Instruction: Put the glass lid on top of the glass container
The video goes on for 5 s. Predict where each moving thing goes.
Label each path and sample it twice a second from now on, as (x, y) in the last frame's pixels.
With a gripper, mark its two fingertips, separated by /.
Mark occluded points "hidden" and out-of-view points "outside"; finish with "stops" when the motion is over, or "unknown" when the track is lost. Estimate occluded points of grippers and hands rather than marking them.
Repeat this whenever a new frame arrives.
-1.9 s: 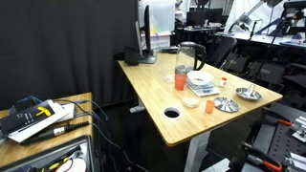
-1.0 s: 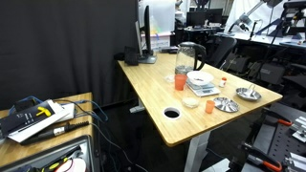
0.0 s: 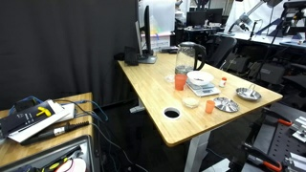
gripper: outside (234, 2)/(224, 9) (200, 20)/(191, 26) (196, 21)/(187, 27) (191, 23)/(180, 28) (185, 43)/(173, 46) (182, 45)/(170, 49) (179, 51)/(168, 54) (173, 59)/(163, 63) (172, 61)/(162, 65) (172, 63)/(162, 67)

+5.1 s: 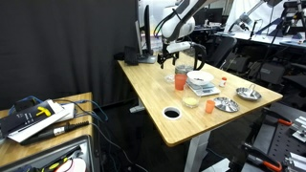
glass lid: (171, 78) (171, 78) (171, 78) (171, 78) (171, 75) (170, 70) (175, 70) (178, 72) (179, 73) (183, 76) (188, 77)
gripper: (173, 65)/(163, 68) (177, 70)/(166, 73) (178, 74)/(168, 77) (174, 76)/(170, 77) (171, 73)/(167, 74) (166, 64)/(162, 65) (176, 67)/(173, 69) (179, 69)/(175, 71) (179, 70)/(175, 71) (186, 72)/(182, 74) (191, 73)/(187, 75)

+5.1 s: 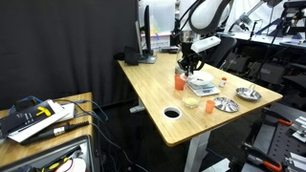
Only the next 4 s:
glass lid: (188, 77) (189, 80) (192, 82) (195, 84) (195, 85) (193, 87) stops
gripper: (191, 73)/(187, 75) (191, 75)/(187, 77) (195, 78)/(191, 80) (196, 79)/(193, 82) (195, 81)/(192, 83) (193, 82)/(190, 85) (196, 80)/(188, 87) (197, 73)/(186, 80) (198, 72)/(186, 79)

